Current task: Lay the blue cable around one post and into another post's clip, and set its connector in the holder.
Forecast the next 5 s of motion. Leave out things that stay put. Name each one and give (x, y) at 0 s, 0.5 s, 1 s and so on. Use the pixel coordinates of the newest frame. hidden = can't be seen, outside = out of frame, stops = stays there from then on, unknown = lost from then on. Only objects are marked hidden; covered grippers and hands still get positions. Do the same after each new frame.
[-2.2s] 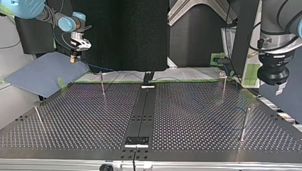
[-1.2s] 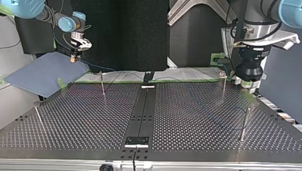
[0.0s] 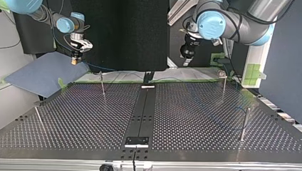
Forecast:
robot's left gripper: (184, 61) (166, 57) (148, 61) (128, 62) (124, 62) (127, 65) (124, 68) (128, 66) (131, 63) (134, 62) (134, 65)

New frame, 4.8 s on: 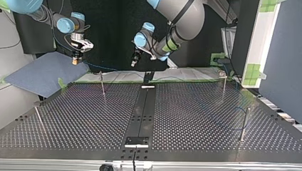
robot's left gripper: (134, 64) (132, 68) (133, 72) (135, 71) (134, 74) (136, 76) (135, 76) (134, 76) (134, 76) (135, 77) (137, 76)

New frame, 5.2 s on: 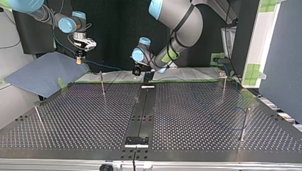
robot's left gripper: (135, 78) (134, 80) (135, 68) (134, 65) (135, 68) (135, 71) (136, 73) (137, 76) (136, 76) (135, 75) (134, 74)

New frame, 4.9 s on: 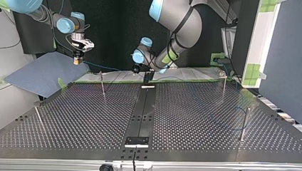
blue cable: (191, 89) (191, 89) (191, 89) (190, 88) (189, 88) (187, 87) (185, 87) (183, 88) stops
robot's left gripper: (134, 75) (134, 74) (133, 74) (133, 74) (131, 74) (127, 71) (122, 70) (121, 71) (119, 74) (120, 77) (120, 74)
robot's right gripper: (78, 61) (77, 61) (77, 61) (77, 61) (74, 61) (67, 60) (61, 61) (60, 62) (59, 65) stops

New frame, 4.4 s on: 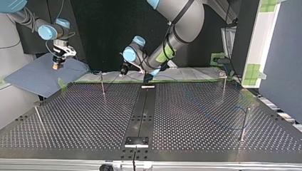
robot's left gripper: (120, 76) (120, 74) (119, 72) (117, 74) (117, 73) (119, 72) (118, 69) (115, 70) (117, 70) (118, 69) (121, 69)

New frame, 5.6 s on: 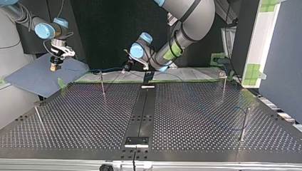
blue cable: (185, 88) (184, 88) (182, 89) (182, 89) (180, 90) (179, 92) (178, 93) (176, 95) (175, 97) (175, 98) (175, 99)
robot's left gripper: (123, 73) (125, 70) (124, 73) (124, 74) (125, 77) (126, 80) (127, 81) (128, 83) (131, 87) (135, 90) (135, 90)
robot's right gripper: (56, 68) (56, 68) (55, 70) (53, 72) (52, 73) (50, 74) (52, 75) (54, 78) (54, 82) (59, 85) (58, 90)

